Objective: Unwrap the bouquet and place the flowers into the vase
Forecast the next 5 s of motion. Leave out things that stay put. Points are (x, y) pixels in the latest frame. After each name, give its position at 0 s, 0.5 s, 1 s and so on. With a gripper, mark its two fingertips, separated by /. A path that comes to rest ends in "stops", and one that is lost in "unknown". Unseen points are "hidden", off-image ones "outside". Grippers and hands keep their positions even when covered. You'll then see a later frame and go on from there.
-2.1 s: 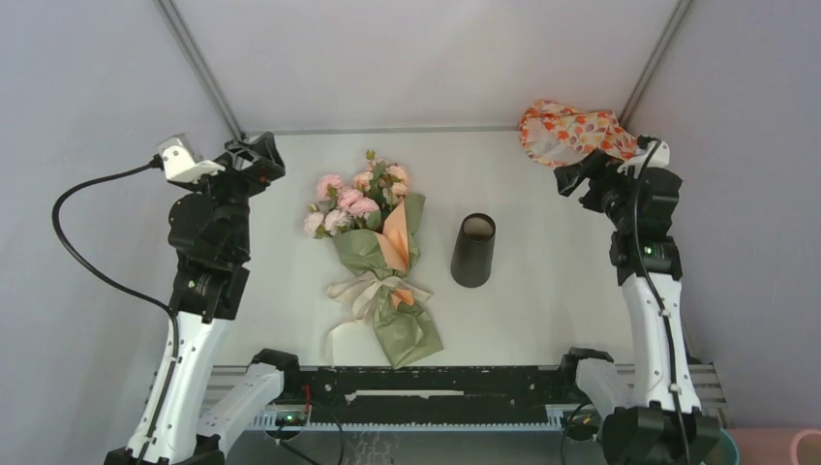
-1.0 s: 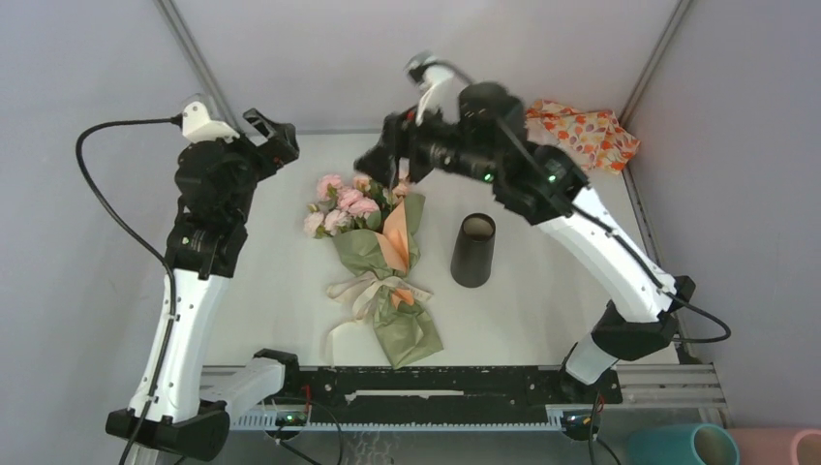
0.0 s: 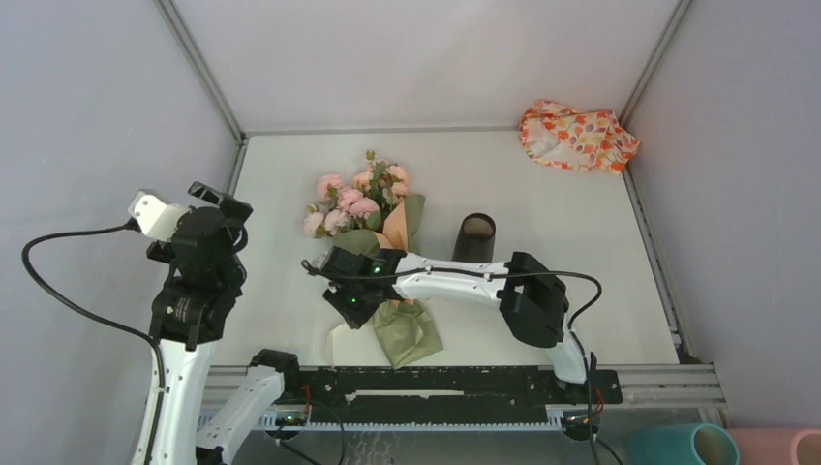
pink flower bouquet: (367, 221) (367, 221) (367, 221) (369, 219) (373, 212) (375, 211) (375, 211) (375, 211) (367, 208) (354, 202) (353, 202)
green and peach wrapping paper: (391, 277) (391, 277) (391, 277) (397, 274) (412, 263) (416, 261) (416, 261) (416, 261) (400, 260) (369, 258) (367, 258)
cream ribbon: (368, 299) (368, 299) (368, 299) (376, 290) (395, 264) (402, 256) (404, 254) (407, 253) (396, 246) (376, 232) (384, 229)
robot's left gripper: (199, 232)/(225, 194) (199, 233)/(226, 196) (204, 234)/(231, 198) (215, 232)/(242, 198) (281, 222)/(309, 203) (366, 251)/(394, 250) (390, 269)/(407, 271) (405, 271)/(412, 272) (388, 262)/(388, 262) (294, 238)/(294, 238) (255, 251)/(255, 251)
robot's right gripper: (352, 324)/(357, 318) (353, 317)/(359, 310) (354, 322)/(361, 314) (359, 298)/(359, 298) (398, 203)/(398, 203) (399, 201)/(399, 201) (413, 197)/(413, 197) (415, 195)/(415, 195) (415, 194)/(415, 194) (442, 162)/(442, 162) (500, 145)/(500, 145)

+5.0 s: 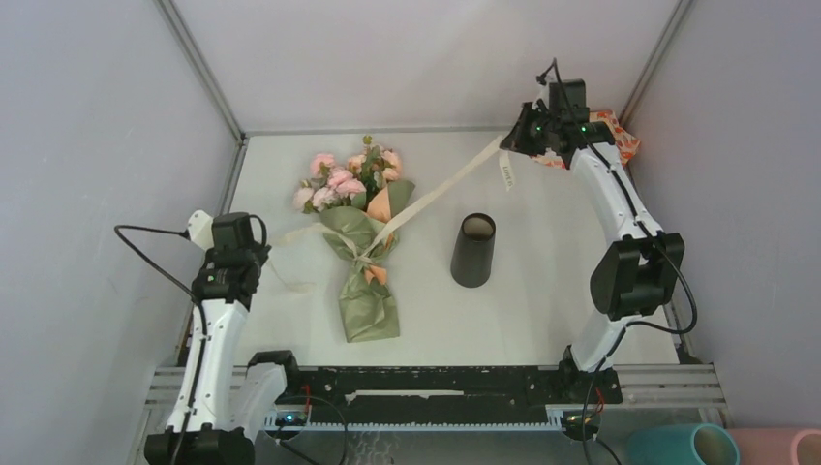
green and peach wrapping paper: (367, 258) (383, 252) (384, 252) (384, 252) (385, 252) (387, 251) (389, 250) (382, 249) (373, 249) stops
cream ribbon: (385, 229) (389, 243) (385, 247) (382, 252) (385, 253) (386, 253) (386, 253) (374, 254) (359, 254) stops
robot's left gripper: (252, 252)/(252, 252) (252, 252)/(266, 235) (331, 227)/(340, 223) (367, 246)/(370, 246) (376, 255)/(378, 255) (359, 262)/(375, 259) (368, 260)/(379, 258) (372, 255)/(372, 255) (358, 251)/(358, 251) stops
robot's right gripper: (504, 145)/(504, 145) (512, 139)/(523, 143) (439, 144)/(457, 142) (416, 169)/(436, 165) (452, 146)/(483, 151) (433, 153)/(466, 154) (418, 171)/(450, 170) (389, 216)/(401, 212) (377, 252)/(384, 249) (363, 250)/(375, 246) (366, 254)/(377, 249)

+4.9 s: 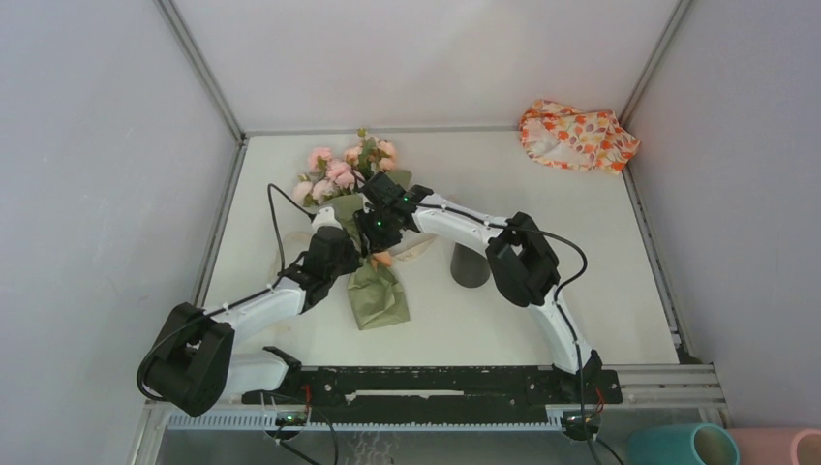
green and peach wrapping paper: (372, 249) (373, 248) (383, 245) (395, 241) (398, 240) (399, 240) (399, 240) (398, 241) (391, 243) stops
cream ribbon: (359, 254) (360, 253) (366, 250) (374, 245) stops
robot's left gripper: (357, 253)/(357, 253) (356, 252)/(356, 252) (349, 251)/(349, 251) (373, 241)/(376, 240) (383, 236)/(386, 236) (382, 235)/(387, 235) (388, 241)/(390, 241) (381, 235)/(381, 235) (372, 241)/(372, 241) stops
robot's right gripper: (366, 253)/(377, 249) (374, 245)/(374, 245) (402, 235)/(402, 235) (401, 234)/(401, 234) (399, 235)/(399, 235) (397, 236)/(398, 236) (397, 236)/(398, 236) (397, 234)/(398, 234) (392, 233)/(399, 232) (377, 233)/(383, 232) (379, 239)/(385, 238)

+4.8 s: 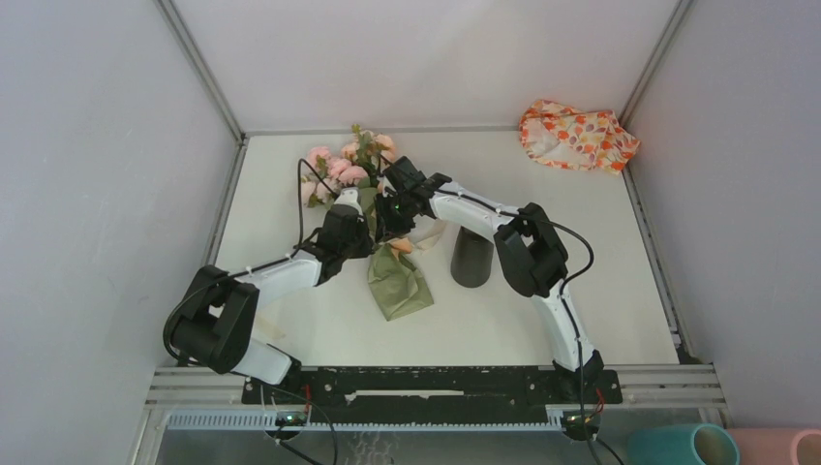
pink flower bouquet: (357, 188) (357, 188) (354, 185) (352, 183) (349, 181) (349, 183) (348, 185) (339, 184) (337, 182) (339, 178) (340, 175)
green and peach wrapping paper: (390, 243) (390, 243) (384, 236) (378, 230) (372, 224) (369, 231) (364, 238) (342, 242) (338, 238) (339, 229) (346, 223)
cream ribbon: (375, 247) (375, 247) (366, 244) (357, 242) (348, 239) (349, 242) (349, 244) (337, 244) (328, 245) (325, 238) (328, 233)
robot's left gripper: (371, 241)/(371, 241) (371, 241)/(371, 241) (371, 241)/(371, 241) (360, 237)/(360, 237) (343, 237)/(343, 237) (323, 244)/(323, 244) (316, 238)/(316, 238) (307, 216)/(307, 216) (318, 204)/(318, 204) (303, 180)/(303, 180) (302, 188)/(302, 188)
robot's right gripper: (378, 239)/(385, 238) (379, 239)/(387, 238) (386, 240)/(386, 240) (397, 231)/(397, 231) (421, 216)/(421, 216) (457, 189)/(457, 189) (391, 215)/(395, 214) (363, 225)/(371, 222) (349, 240)/(357, 237) (347, 235)/(356, 232) (362, 219)/(363, 219)

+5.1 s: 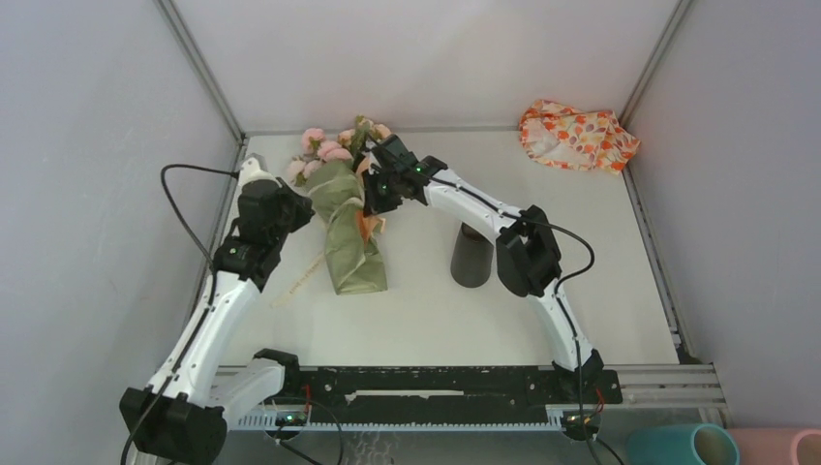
green and peach wrapping paper: (349, 222) (353, 227) (354, 229) (354, 230) (357, 229) (359, 229) (359, 229) (359, 229) (359, 229) (362, 229) (368, 229)
cream ribbon: (330, 232) (338, 223) (342, 217) (342, 216) (344, 216) (336, 237) (321, 258) (313, 270) stops
robot's left gripper: (308, 200)/(308, 200) (321, 223)/(321, 223) (315, 219)/(315, 219) (311, 220)/(311, 220) (313, 218)/(316, 217) (271, 225)/(277, 219) (232, 236)/(239, 227) (267, 224)/(278, 214) (328, 228)/(342, 219) (345, 222)/(359, 213) (361, 219)/(361, 219)
robot's right gripper: (367, 213)/(367, 213) (367, 196)/(368, 196) (367, 199)/(371, 198) (364, 184)/(364, 184) (337, 166)/(337, 166) (310, 204)/(310, 204) (266, 203)/(271, 199) (317, 200)/(332, 198) (401, 137)/(421, 135) (414, 154)/(434, 154) (418, 157)/(437, 157)

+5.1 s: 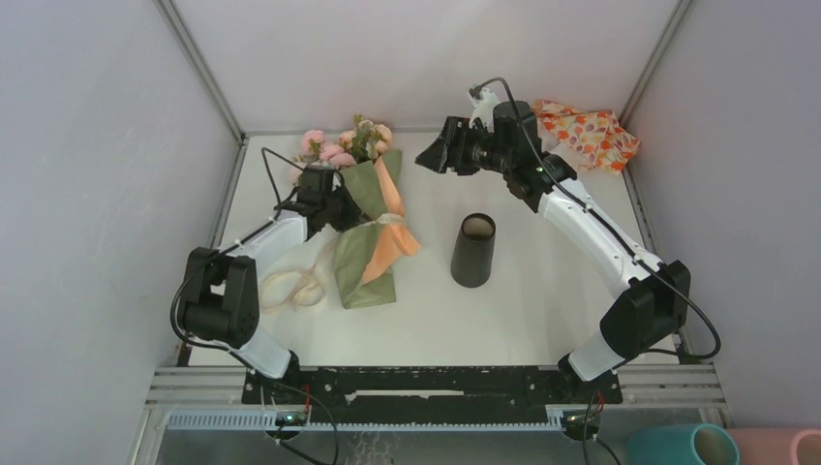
green and peach wrapping paper: (369, 229) (369, 229) (369, 229) (369, 229) (369, 229) (369, 229) (368, 240) (366, 246) (345, 249) (351, 248) (355, 247)
cream ribbon: (317, 267) (317, 267) (317, 267) (317, 267) (317, 267) (317, 267) (321, 278) (322, 281) (338, 295) (346, 296) (351, 297)
robot's left gripper: (368, 218)/(368, 218) (415, 200)/(415, 200) (353, 182)/(370, 173) (349, 192)/(367, 183) (351, 186)/(370, 177) (367, 189)/(367, 189) (324, 195)/(324, 195) (311, 214)/(311, 214) (279, 218)/(279, 218) (269, 223)/(278, 215) (283, 209)/(293, 201)
robot's right gripper: (418, 158)/(437, 158) (422, 163)/(441, 163) (423, 167)/(444, 167) (416, 177)/(437, 175) (412, 182)/(432, 179) (409, 193)/(431, 187) (382, 219)/(403, 208) (363, 252)/(383, 238) (393, 280)/(410, 268) (406, 276)/(426, 263) (386, 246)/(407, 238)

